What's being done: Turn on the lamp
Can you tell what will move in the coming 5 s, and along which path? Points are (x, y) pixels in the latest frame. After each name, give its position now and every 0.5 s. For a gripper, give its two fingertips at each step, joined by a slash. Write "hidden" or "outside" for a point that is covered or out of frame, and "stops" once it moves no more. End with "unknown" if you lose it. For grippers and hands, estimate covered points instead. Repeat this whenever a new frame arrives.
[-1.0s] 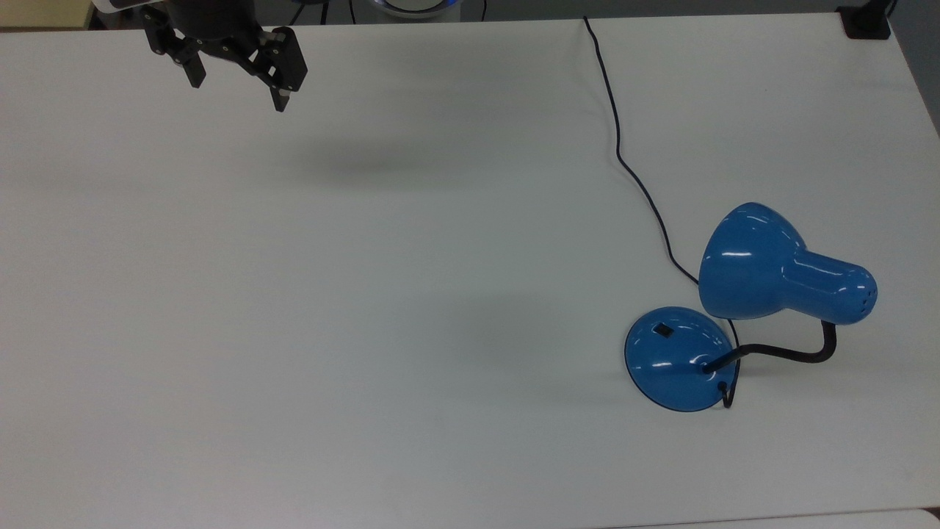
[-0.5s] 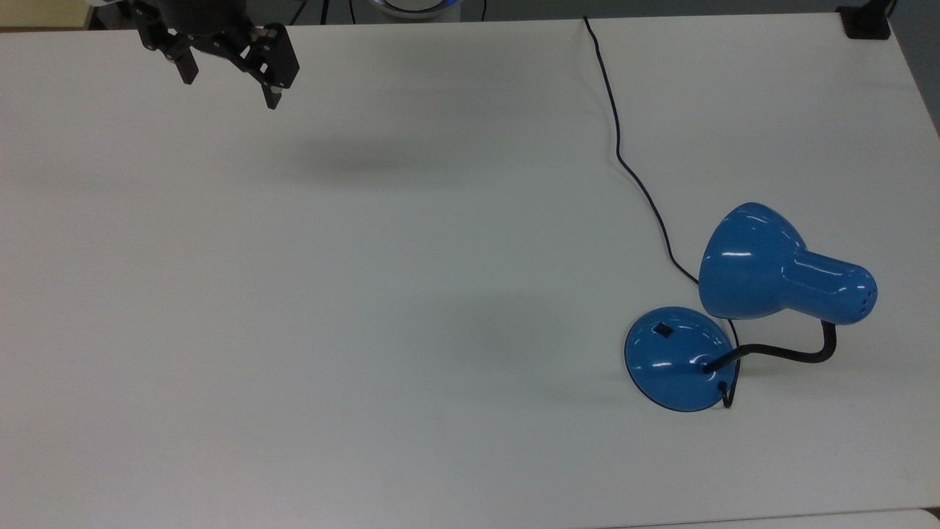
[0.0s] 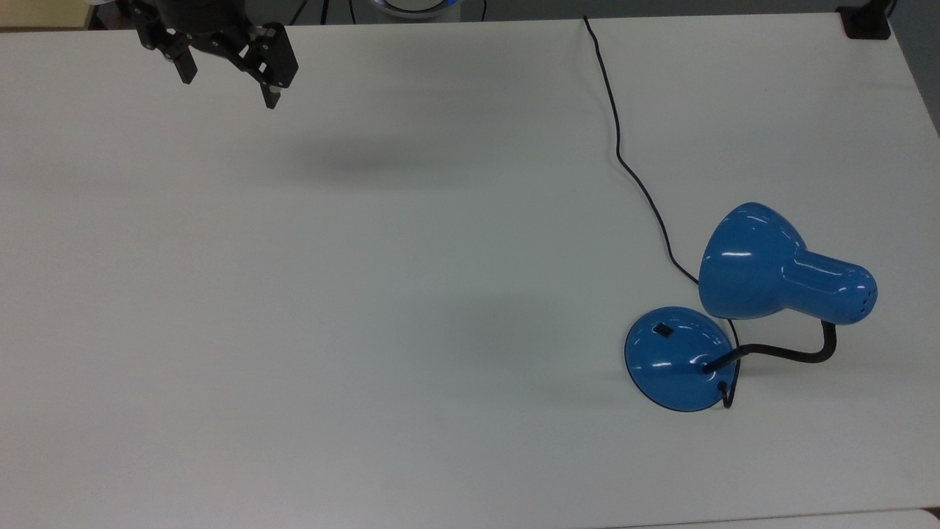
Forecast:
gripper: (196, 77)/(271, 101) (196, 77)/(271, 101) (191, 76)/(266, 100) (195, 79)/(269, 103) (258, 121)/(325, 134) (386, 169)/(387, 169) (504, 243)/(505, 243) (591, 279)/(592, 278) (646, 289)/(647, 289) (661, 317)/(662, 317) (675, 332)/(676, 332)

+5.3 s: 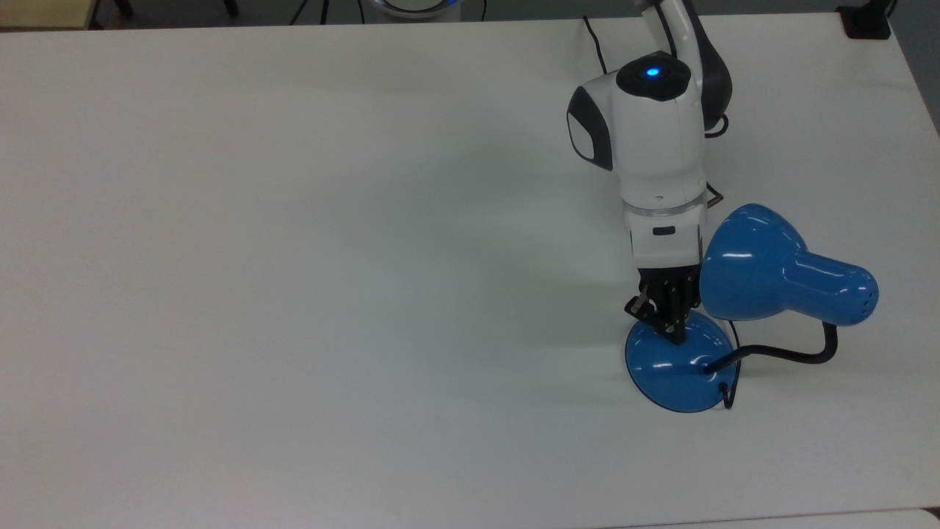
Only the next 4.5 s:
gripper: (675, 339)/(676, 339) (676, 340)/(676, 340) (678, 340)/(678, 339) (670, 338)/(670, 337) (668, 337)/(668, 337) (669, 336)/(669, 336) (669, 335)/(670, 335) (583, 296)/(584, 296) (444, 169)/(448, 168) (312, 79)/(377, 81)

